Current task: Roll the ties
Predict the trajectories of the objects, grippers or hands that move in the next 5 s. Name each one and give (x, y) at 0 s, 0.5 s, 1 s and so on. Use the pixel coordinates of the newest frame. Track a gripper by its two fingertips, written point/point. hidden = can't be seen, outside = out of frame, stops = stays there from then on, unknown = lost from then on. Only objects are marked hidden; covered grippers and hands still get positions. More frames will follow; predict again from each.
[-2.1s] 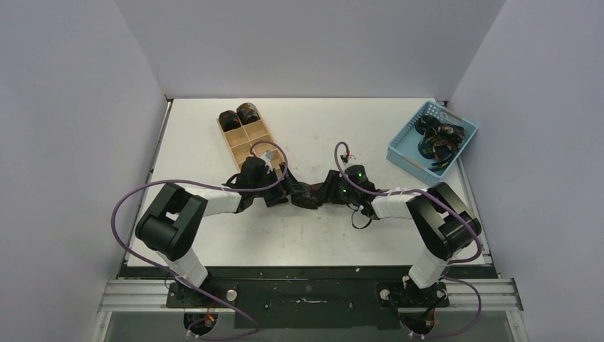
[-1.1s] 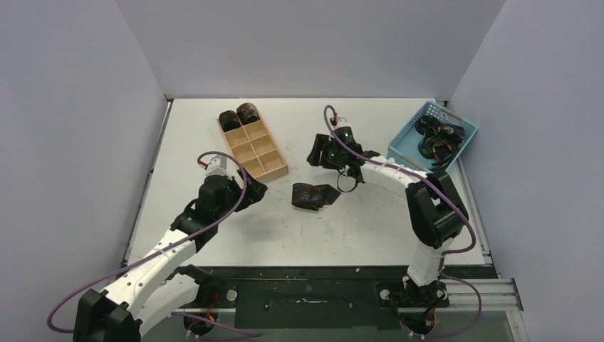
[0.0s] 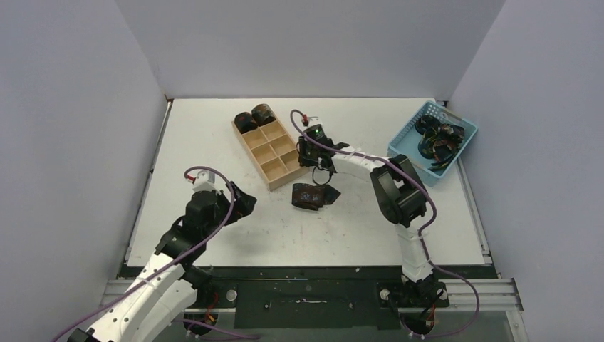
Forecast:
wooden compartment tray: (271, 149) (320, 136) (317, 144) (316, 149) stops
dark red-black rolled tie: (244, 122) (316, 102) (310, 111) (311, 116) stops
orange-flecked dark rolled tie: (263, 114) (335, 103) (329, 111) (331, 117) stops
robot's left gripper: (236, 207)/(254, 199) (254, 208)/(271, 203) (283, 216)/(294, 216) (284, 224)/(293, 225) (289, 230)/(293, 230) (296, 225)/(296, 225) (308, 218)/(308, 218) (315, 209)/(315, 209) (313, 205)/(313, 205) (313, 213)/(313, 213) (310, 221)/(310, 221)
robot's right gripper: (300, 159)/(303, 159) (336, 160)/(339, 161) (334, 169)/(337, 169) (326, 169)/(342, 170) (313, 169)/(324, 168) (312, 172)/(314, 172) (311, 173)/(313, 173) (311, 174)/(313, 174) (311, 174)/(313, 174) (311, 174)/(313, 174) (310, 176)/(319, 177)

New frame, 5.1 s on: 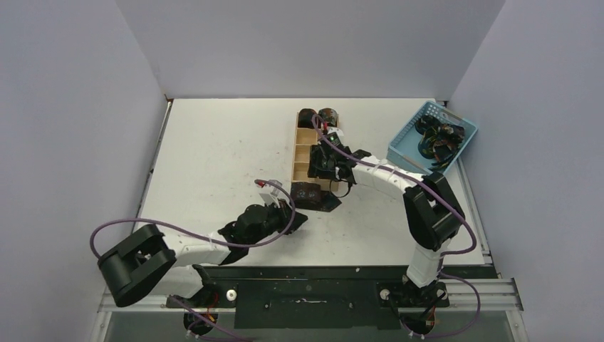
robot's left gripper: (307, 216)/(307, 216) (261, 200)/(279, 194) (267, 200)/(284, 192) (281, 203)/(297, 197) (291, 195)/(308, 191) (301, 199)/(318, 196) (303, 191)/(321, 193) (310, 200)/(323, 202) (310, 201)/(324, 203) (311, 196)/(323, 197) (317, 196)/(320, 196)
robot's right gripper: (309, 173)/(321, 173) (307, 176)/(311, 176) (312, 195)/(315, 195) (317, 196)/(319, 196) (324, 201)/(326, 201) stops

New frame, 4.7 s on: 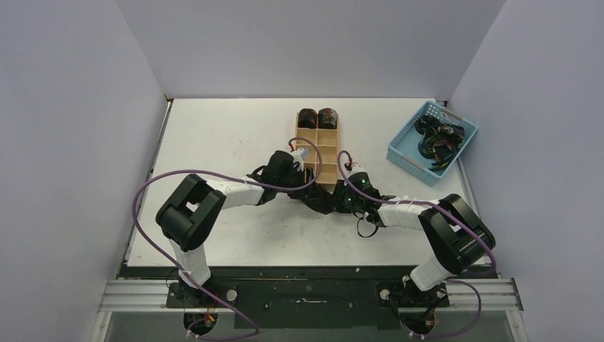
dark patterned rolled tie with pointed tail: (318, 198) (319, 200) (298, 187) (278, 177) (275, 180) (272, 182) (288, 181) (299, 174) (303, 167) (302, 169) (300, 174)
wooden compartment tray: (316, 151) (316, 151) (316, 151) (316, 152) (313, 159) (309, 167) (307, 183) (307, 193) stops
dark red-black rolled tie: (307, 118) (307, 118) (307, 118) (306, 119) (303, 123) (298, 130) (295, 145) (292, 155) stops
orange-flecked dark rolled tie: (327, 118) (327, 118) (327, 118) (327, 119) (323, 125) (319, 132) (316, 146) (312, 153) stops
robot's left gripper: (315, 195)/(322, 196) (317, 198)/(321, 199) (308, 188)/(312, 188) (270, 175)/(275, 175) (264, 180)/(269, 180) (271, 181)/(275, 181) (282, 180)/(286, 180) (300, 168)/(304, 167) (297, 166)/(301, 165) (301, 161)/(305, 159) (293, 173)/(296, 171)
robot's right gripper: (326, 205)/(328, 205) (326, 205)/(332, 206) (333, 183)/(350, 185) (331, 161)/(345, 165) (332, 176)/(335, 177) (329, 194)/(331, 194) (328, 216)/(330, 216) (329, 219)/(332, 219) (322, 214)/(339, 215) (338, 209)/(355, 211) (340, 210)/(356, 211)

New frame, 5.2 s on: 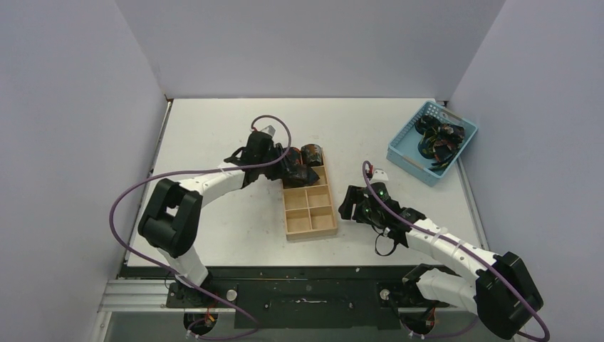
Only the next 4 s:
dark patterned rolled tie with pointed tail: (299, 176) (294, 176) (287, 176) (280, 181) stops
wooden compartment tray: (308, 195) (308, 195) (304, 193) (294, 198) stops
orange-flecked dark rolled tie: (311, 155) (311, 155) (305, 152) (298, 159) (300, 161) stops
robot's left gripper: (291, 173)/(295, 171) (285, 174)/(289, 173) (280, 176)/(285, 176) (275, 183)/(280, 183) (273, 186)/(289, 186) (269, 182)/(294, 182) (283, 173)/(283, 173) (285, 178)/(286, 178) (249, 164)/(273, 159)
robot's right gripper: (340, 209)/(356, 211) (341, 211)/(357, 213) (341, 210)/(356, 212) (325, 211)/(339, 213) (319, 218)/(332, 219) (321, 210)/(336, 211) (329, 203)/(341, 203) (332, 208)/(344, 209) (345, 195)/(365, 195)

